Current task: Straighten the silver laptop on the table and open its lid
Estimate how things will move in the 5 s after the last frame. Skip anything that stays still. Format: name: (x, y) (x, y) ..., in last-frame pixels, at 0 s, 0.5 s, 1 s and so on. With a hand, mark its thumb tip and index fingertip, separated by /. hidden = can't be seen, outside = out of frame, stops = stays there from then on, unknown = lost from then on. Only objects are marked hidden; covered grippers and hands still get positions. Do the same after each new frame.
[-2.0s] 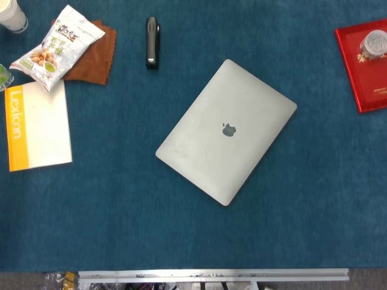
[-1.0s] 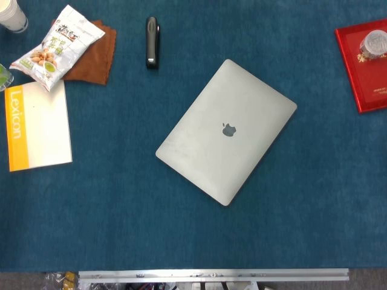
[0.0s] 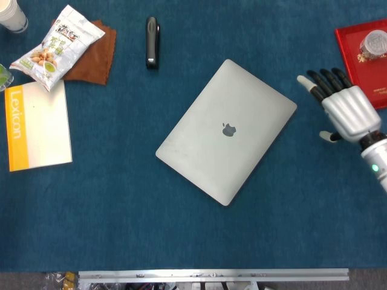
silver laptop: (227, 131) (227, 131) (226, 131) (223, 131) (213, 131) (200, 130) (190, 131) stops
left robot hand: outside outside outside outside outside outside outside (5, 160)/(4, 127) (47, 167)/(43, 147) (88, 172)/(82, 157) (89, 178)/(105, 150)
right robot hand: (321, 134)/(299, 78) (306, 126)/(285, 71) (296, 121)/(275, 68) (286, 117)/(265, 69) (273, 111)/(251, 68) (255, 103)/(233, 60) (238, 97)/(215, 52) (239, 82)/(218, 34) (280, 60)/(268, 5) (309, 53)/(302, 0) (316, 54)/(308, 0)

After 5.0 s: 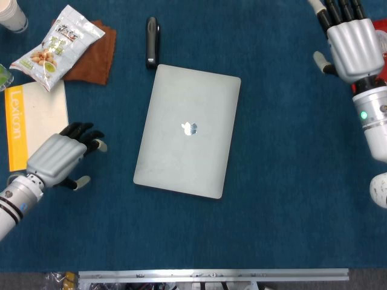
silver laptop: (188, 131) (188, 131) (188, 131) (188, 131) (188, 131) (188, 131) (188, 131) (188, 131) (193, 130) (199, 130) (206, 130)
left robot hand: (89, 178)/(105, 150) (106, 179)/(129, 143) (124, 179)/(149, 140) (130, 179)/(156, 141) (132, 178)/(158, 141) (132, 178)/(158, 140) (128, 177)/(153, 140) (131, 179)/(157, 142) (140, 181)/(166, 143) (151, 186)/(178, 148) (163, 190)/(192, 154)
right robot hand: (316, 54)/(308, 0) (320, 52)/(314, 0) (325, 50)/(320, 0) (330, 48)/(327, 0) (332, 48)/(330, 0) (331, 47)/(329, 0) (330, 47)/(329, 0) (330, 46)/(329, 0) (334, 45)/(334, 0) (341, 44)/(342, 0) (350, 42)/(352, 0)

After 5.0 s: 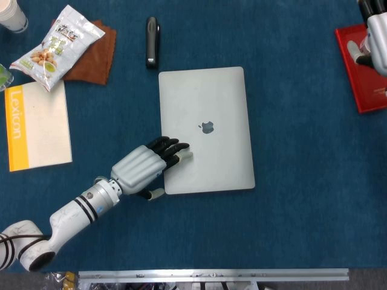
silver laptop: (206, 130) (207, 130) (207, 130) (207, 130) (207, 130) (207, 130) (207, 130) (202, 132) (195, 135) stops
left robot hand: (163, 190)/(192, 154) (157, 181)/(185, 143) (96, 153)/(116, 107) (51, 140)/(59, 85) (36, 141)/(39, 85) (27, 138)/(27, 82) (23, 135)/(22, 79) (22, 135)/(20, 79) (20, 135)/(17, 79) (21, 138)/(20, 83) (31, 147)/(36, 103)
right robot hand: (350, 42)/(352, 0) (350, 48)/(351, 0) (319, 80)/(307, 16) (293, 96)/(272, 40) (273, 103)/(250, 51) (259, 95)/(237, 51) (251, 95)/(229, 51) (242, 95)/(217, 53) (231, 96)/(206, 54) (220, 91)/(196, 48) (223, 80)/(201, 30)

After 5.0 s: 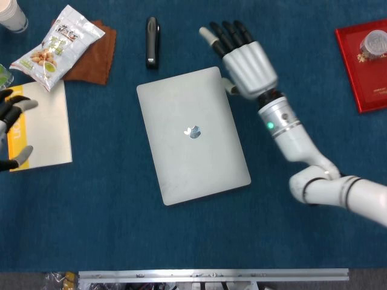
silver laptop: (193, 135) (193, 135) (193, 135) (193, 135) (193, 135) (193, 135) (193, 135) (195, 135) (196, 135) (198, 134) (203, 134)
left robot hand: (31, 147)/(36, 103) (74, 167)/(98, 127) (104, 184)/(135, 147) (127, 190)/(159, 156) (143, 193)/(174, 159) (151, 195)/(183, 162) (159, 196)/(189, 163) (163, 196)/(193, 162) (166, 196)/(197, 161) (172, 196)/(202, 161) (183, 197)/(214, 164)
right robot hand: (223, 80)/(201, 30) (282, 54)/(268, 0) (316, 48)/(308, 0) (334, 45)/(331, 0) (345, 43)/(345, 0) (351, 41)/(353, 0) (358, 39)/(361, 0) (363, 37)/(368, 0) (365, 37)/(370, 0) (369, 37)/(376, 0) (375, 36)/(382, 0)

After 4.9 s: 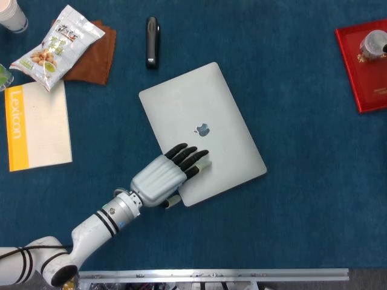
left robot hand: (180, 197)/(211, 163) (193, 199)/(224, 166) (172, 188)/(203, 154) (129, 170)/(157, 131) (97, 162)/(120, 119) (86, 161)/(106, 115) (82, 161)/(100, 114) (75, 160)/(93, 113) (67, 159)/(83, 110) (59, 155)/(72, 106) (56, 152)/(67, 103)
right robot hand: (375, 36)/(382, 0) outside (370, 41)/(376, 0) (340, 59)/(341, 0) (325, 77)/(314, 13) (301, 92)/(281, 33) (285, 91)/(263, 35) (272, 98)/(248, 45) (257, 98)/(232, 47) (247, 96)/(221, 46) (238, 95)/(210, 47)

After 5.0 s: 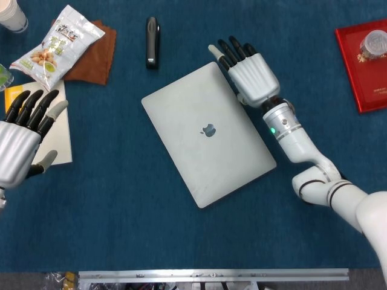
silver laptop: (208, 134) (200, 138) (195, 140) stops
left robot hand: (56, 152)/(67, 103) (53, 152)/(62, 101) (48, 152)/(56, 101) (57, 152)/(69, 103) (77, 153)/(96, 107) (88, 149)/(108, 103) (101, 151)/(124, 107) (127, 154)/(159, 117) (149, 145)/(183, 115) (163, 130)/(194, 103) (178, 118)/(205, 95)
right robot hand: (238, 95)/(210, 47) (228, 97)/(198, 49) (220, 95)/(190, 47) (235, 82)/(209, 29) (267, 70)/(247, 10) (334, 73)/(326, 5) outside outside outside outside outside

